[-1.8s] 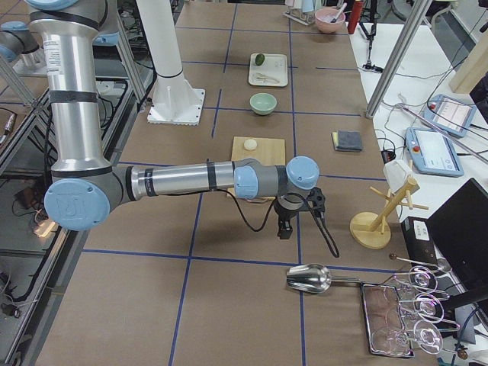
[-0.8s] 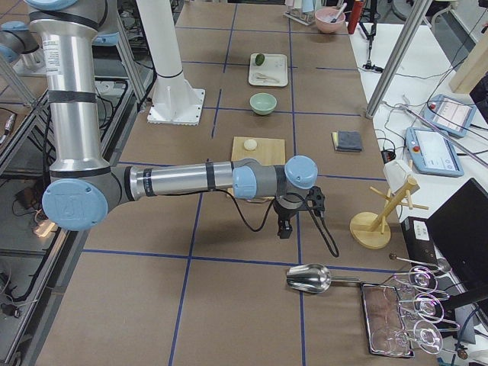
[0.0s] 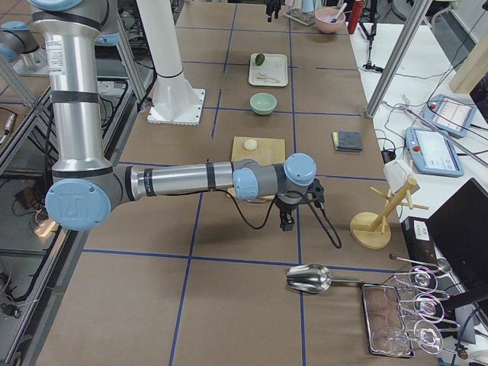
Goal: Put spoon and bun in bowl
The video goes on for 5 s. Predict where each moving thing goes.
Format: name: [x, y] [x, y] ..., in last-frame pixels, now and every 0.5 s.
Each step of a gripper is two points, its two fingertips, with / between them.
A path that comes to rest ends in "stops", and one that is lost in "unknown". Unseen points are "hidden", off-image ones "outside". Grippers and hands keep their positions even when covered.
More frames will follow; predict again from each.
white spoon: [265, 78] [265, 78] [265, 78] [265, 78] [265, 78] [265, 77] [265, 75] [266, 84] [268, 93] [269, 102] [269, 103]
robot's left gripper: [275, 22]/[269, 25] [276, 57]/[270, 63] [277, 70]/[271, 76] [277, 73]/[271, 80] [275, 76]/[271, 81] [273, 78]/[272, 80] [273, 75]/[272, 76] [275, 76]/[274, 78] [273, 93]/[272, 94] [275, 101]/[274, 102] [283, 92]/[278, 97]
robot's right gripper: [277, 202]/[282, 225] [275, 198]/[282, 220] [275, 197]/[282, 220] [275, 197]/[281, 219] [274, 197]/[281, 220] [274, 199]/[280, 221] [276, 195]/[282, 217] [277, 182]/[283, 203] [273, 169]/[278, 190] [262, 154]/[264, 174] [256, 141]/[255, 159]

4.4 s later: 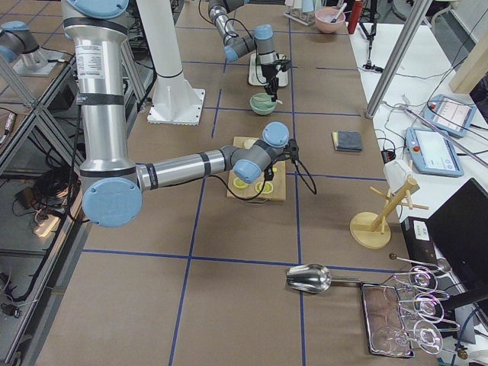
round white bun: [250, 144] [250, 144] [250, 144] [250, 144] [250, 144] [250, 144] [250, 144] [250, 144] [255, 133] [259, 114] [264, 96]
robot's left gripper: [275, 101]/[274, 102] [282, 94]/[277, 99] [288, 83]/[282, 89] [288, 81]/[282, 88] [288, 81]/[282, 88] [288, 79]/[282, 86] [289, 76]/[283, 83] [292, 72]/[286, 79] [296, 58]/[288, 66] [292, 44]/[284, 52] [295, 26]/[288, 35]
robot's right gripper: [263, 156]/[266, 176] [256, 143]/[256, 161] [249, 128]/[248, 146] [245, 129]/[244, 144] [242, 135]/[241, 149] [243, 138]/[242, 151] [244, 140]/[244, 151] [245, 145]/[245, 146] [248, 137]/[248, 138] [256, 110]/[256, 110] [258, 97]/[258, 98]

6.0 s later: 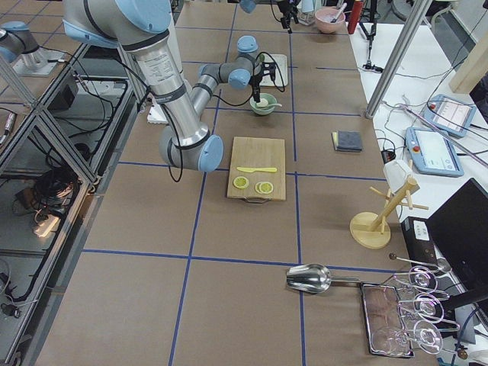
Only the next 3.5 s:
robot's left gripper: [297, 24]/[291, 33] [300, 10]/[293, 19] outside/[282, 5] outside/[273, 5] outside/[270, 4] outside/[264, 4] stops
robot's right gripper: [259, 92]/[259, 103] [274, 125]/[276, 141] [291, 168]/[295, 189] [284, 204]/[288, 228] [278, 211]/[283, 235] [273, 215]/[279, 239] stops

